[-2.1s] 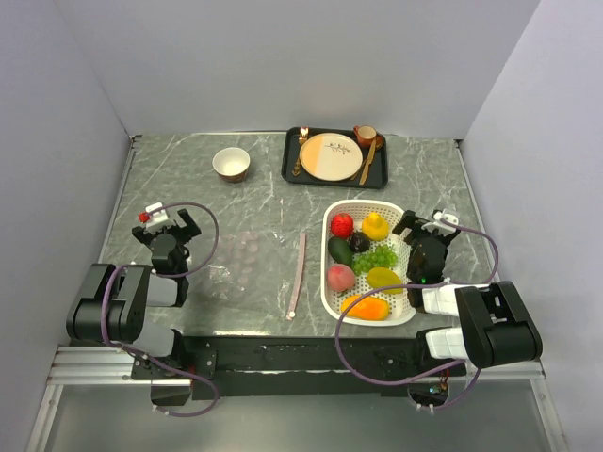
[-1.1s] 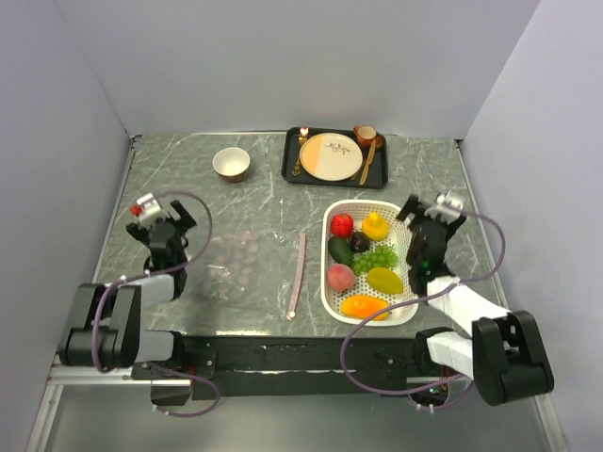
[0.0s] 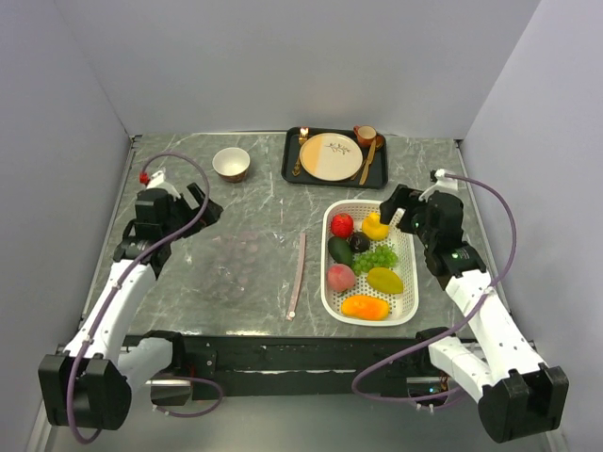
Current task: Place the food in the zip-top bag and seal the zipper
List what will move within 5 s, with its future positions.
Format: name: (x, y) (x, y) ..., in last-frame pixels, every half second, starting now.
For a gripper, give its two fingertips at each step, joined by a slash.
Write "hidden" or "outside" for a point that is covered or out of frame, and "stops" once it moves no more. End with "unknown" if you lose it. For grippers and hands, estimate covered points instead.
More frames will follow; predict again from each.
clear zip-top bag: (253, 269) (253, 269) (253, 269) (253, 269) (253, 269) (253, 269) (252, 260) (248, 253) (245, 252) (243, 249) (237, 242)
robot's left gripper: (195, 222)/(221, 208) (220, 239)/(250, 232) (259, 261)/(290, 263) (284, 268)/(308, 271) (289, 271)/(306, 272) (292, 275)/(297, 275) (289, 263)/(289, 263) (281, 244)/(281, 244) (278, 245)/(278, 245) (276, 244)/(276, 244) (236, 216)/(236, 216)
robot's right gripper: (382, 204)/(412, 211) (374, 214)/(402, 220) (377, 226)/(405, 235) (384, 223)/(413, 233) (386, 222)/(416, 233) (387, 223)/(416, 234) (372, 228)/(390, 233) (314, 250)/(329, 251) (289, 236)/(303, 238) (286, 244)/(286, 244) (285, 239)/(285, 239)

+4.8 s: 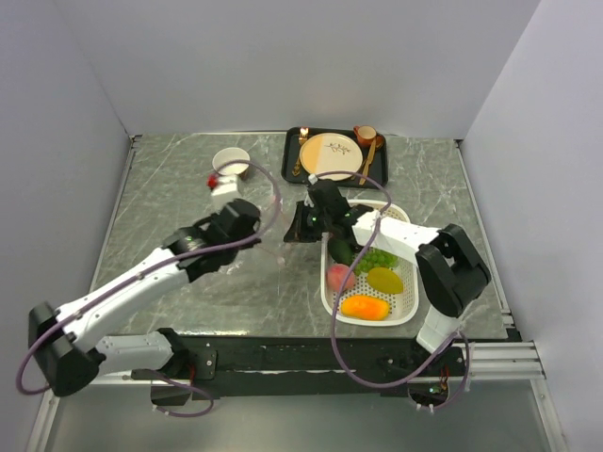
green grape bunch: (375, 259) (375, 259) (375, 259) (374, 259) (372, 259) (370, 254) (344, 245) (304, 241) (286, 243) (282, 246) (275, 252)
robot's left gripper: (251, 229)/(251, 229) (241, 217)/(241, 217) (248, 229)/(248, 229) (253, 230)/(253, 230) (254, 232)/(254, 232) (254, 232)/(254, 232) (256, 234)/(256, 234) (266, 236)/(266, 236) (272, 240)/(272, 240) (274, 234)/(274, 234) (273, 232)/(273, 232)
robot's right gripper: (286, 239)/(286, 239) (282, 231)/(294, 233) (334, 232)/(361, 241) (367, 252)/(387, 262) (361, 254)/(378, 263) (369, 251)/(374, 253) (349, 236)/(353, 237) (296, 238)/(301, 238) (280, 239)/(285, 238) (278, 242)/(283, 242) (269, 241)/(288, 241)

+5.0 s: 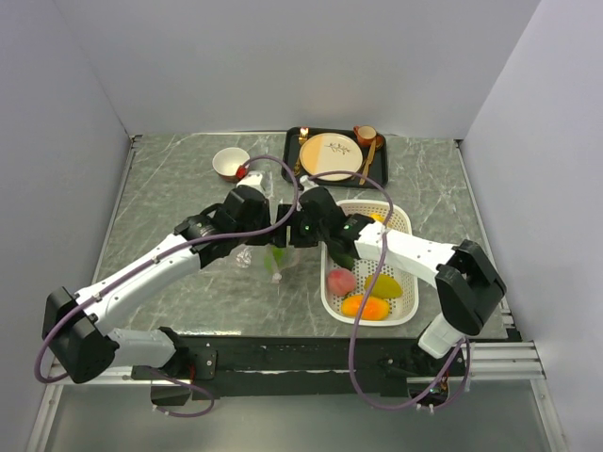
clear zip-top bag: (248, 244) (244, 244) (241, 241) (227, 220) (219, 216) (225, 232) (235, 239) (239, 239) stops
green grape bunch: (274, 252) (262, 251) (254, 247) (231, 230) (209, 238) (199, 253) (197, 255) (199, 255) (199, 255) (199, 255) hidden
pink peach: (341, 282) (341, 282) (341, 282) (341, 282) (341, 282) (341, 282) (341, 282) (340, 281) (338, 280) (338, 271) (326, 249)
robot's left gripper: (273, 232)/(273, 232) (263, 226)/(263, 226) (259, 216)/(259, 216) (236, 203)/(236, 203) (208, 190)/(208, 190) (228, 203)/(228, 203) (255, 217)/(255, 217) (261, 223)/(261, 223) (261, 224)/(261, 224) stops
robot's right gripper: (269, 241)/(289, 240) (299, 218)/(323, 221) (286, 250)/(306, 252) (274, 228)/(274, 228) (252, 211)/(252, 211) (275, 233)/(279, 233) (317, 226)/(344, 231) (330, 263)/(358, 269) (327, 273)/(350, 278) (329, 266)/(352, 271) (320, 246)/(342, 252)

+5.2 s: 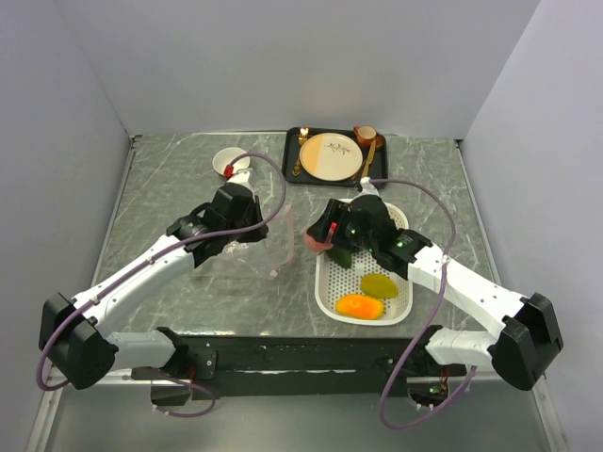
pink peach: (319, 237) (291, 241) (259, 247) (224, 248) stops
dark green avocado: (338, 252) (338, 252) (338, 252) (338, 252) (338, 252) (337, 254) (336, 256) (335, 256) (327, 246) (307, 236) (286, 241)
robot's left gripper: (267, 229)/(267, 229) (270, 229)/(270, 229) (265, 223)/(265, 223) (256, 217)/(256, 217) (256, 217)/(256, 217) (256, 220)/(256, 220) (256, 219)/(256, 219) (256, 220)/(256, 220) (259, 222)/(259, 222) stops
robot's right gripper: (309, 231)/(331, 236) (282, 233)/(301, 238) (263, 239)/(286, 243) (287, 216)/(314, 222) (322, 239)/(352, 243) (325, 251)/(351, 251) (324, 253)/(347, 252) (327, 254)/(345, 254) (327, 243)/(345, 244) (300, 233)/(316, 235) (278, 241)/(293, 242)

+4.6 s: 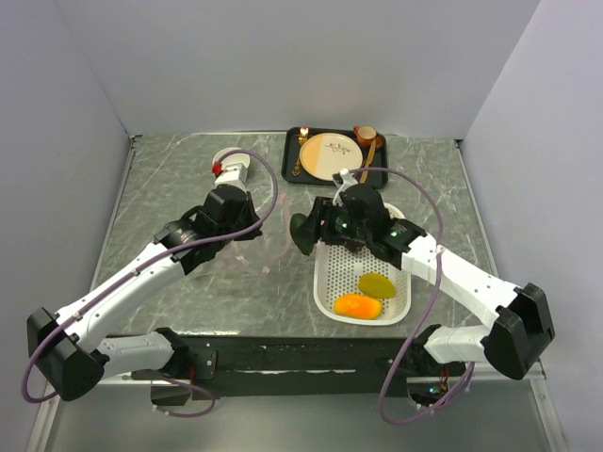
dark green avocado: (301, 234) (284, 242) (260, 249) (228, 254) stops
dark purple fruit: (354, 243) (354, 243) (354, 243) (354, 243) (354, 243) (354, 243) (355, 243) (355, 240) (352, 236) (313, 231) (287, 232)
robot's right gripper: (296, 233)/(311, 234) (277, 241)/(292, 242) (269, 236)/(283, 237) (272, 228)/(298, 230) (333, 218)/(363, 225) (348, 236)/(374, 244) (348, 238)/(369, 245) (349, 240)/(363, 245) (349, 235)/(363, 240) (310, 231)/(324, 233) (285, 235)/(299, 235)

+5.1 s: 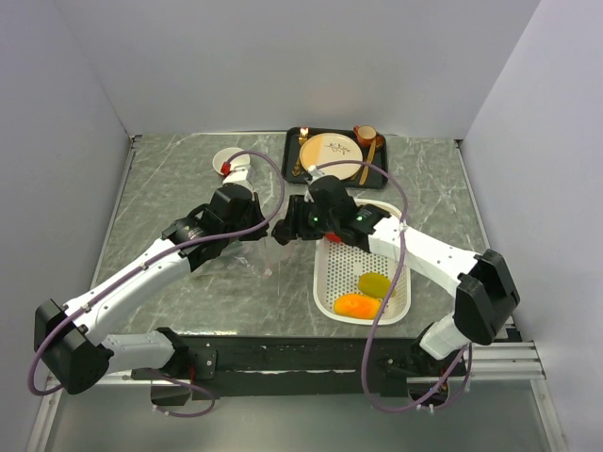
dark purple fruit: (283, 232) (253, 239) (241, 246) stops
red round fruit: (336, 230) (336, 230) (336, 230) (336, 230) (336, 230) (336, 230) (336, 230) (337, 230) (339, 227) (313, 232) (282, 238)
robot's right gripper: (279, 233)/(292, 233) (268, 235)/(293, 233) (320, 215)/(349, 220) (338, 228)/(364, 233) (333, 230)/(359, 233) (329, 227)/(349, 229) (328, 228)/(350, 229) (329, 227)/(348, 229) (332, 224)/(351, 227) (308, 231)/(326, 232) (273, 237)/(290, 237)

